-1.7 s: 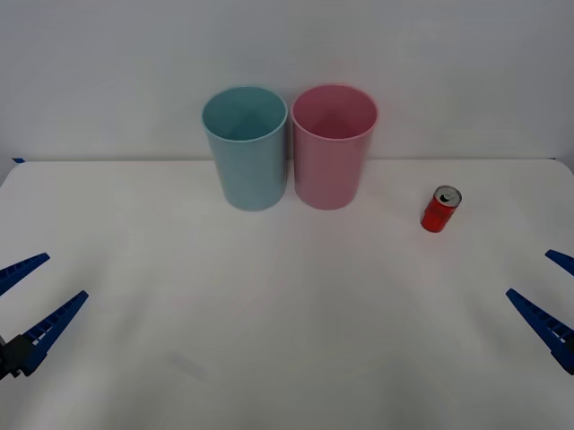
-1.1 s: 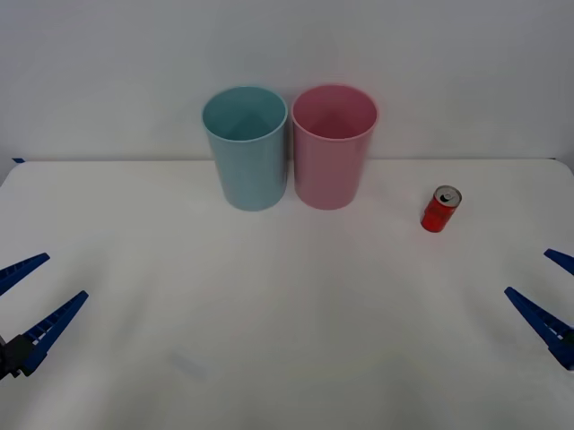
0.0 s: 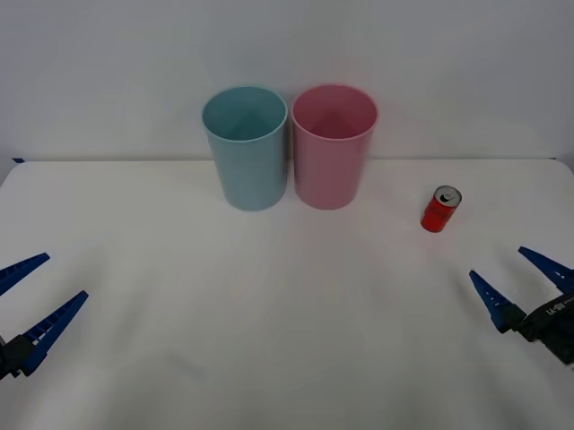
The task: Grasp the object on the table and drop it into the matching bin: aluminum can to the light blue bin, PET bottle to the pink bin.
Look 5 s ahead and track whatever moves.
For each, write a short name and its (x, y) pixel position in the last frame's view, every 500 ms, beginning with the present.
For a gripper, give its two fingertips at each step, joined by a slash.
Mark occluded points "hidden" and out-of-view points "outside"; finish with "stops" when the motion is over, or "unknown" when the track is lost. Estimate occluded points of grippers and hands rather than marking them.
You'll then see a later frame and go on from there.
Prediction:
red aluminum can: (441, 209) (441, 209) (441, 209) (441, 209) (442, 209) (442, 209) (440, 209) (438, 211) (439, 216) (441, 218) (427, 196)
robot's right gripper: (477, 275)/(522, 253) (456, 258)/(503, 244) (440, 242)/(486, 231) (425, 226)/(470, 217) (416, 214)/(460, 206) (413, 211)/(456, 203) (427, 207)/(438, 206) (427, 206)/(430, 206) (428, 210)/(431, 209) (425, 214)/(428, 213) (417, 199)/(420, 198)

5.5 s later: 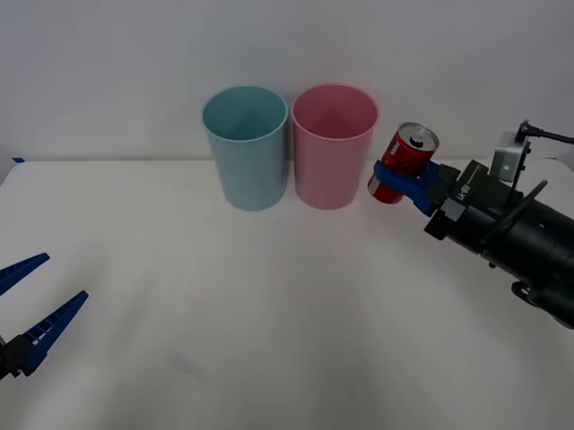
red aluminum can: (403, 162) (355, 112) (300, 77) (268, 62) (252, 57) (236, 52) hidden hidden hidden hidden hidden
robot's right gripper: (381, 158)/(384, 156) (332, 111)/(334, 109) (282, 74)/(284, 72) (241, 54)/(244, 52) (223, 51)/(227, 50) (217, 54)/(235, 44) (202, 64)/(251, 39) (226, 84)/(273, 53) (274, 139)/(313, 98) (348, 185)/(381, 140) (415, 221)/(452, 176)

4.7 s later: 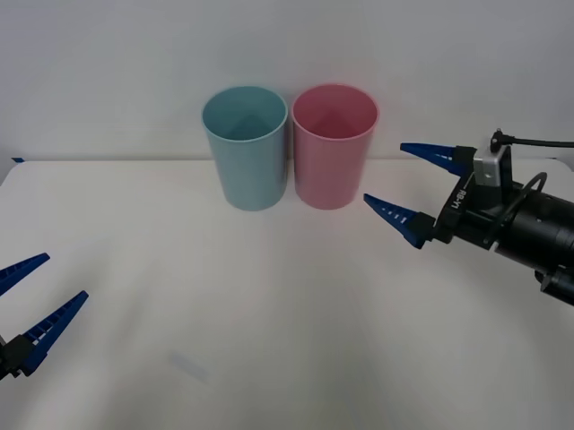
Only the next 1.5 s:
robot's right gripper: (371, 197)/(404, 152) (436, 237)/(473, 194) (485, 275)/(523, 238) (520, 306)/(560, 274)

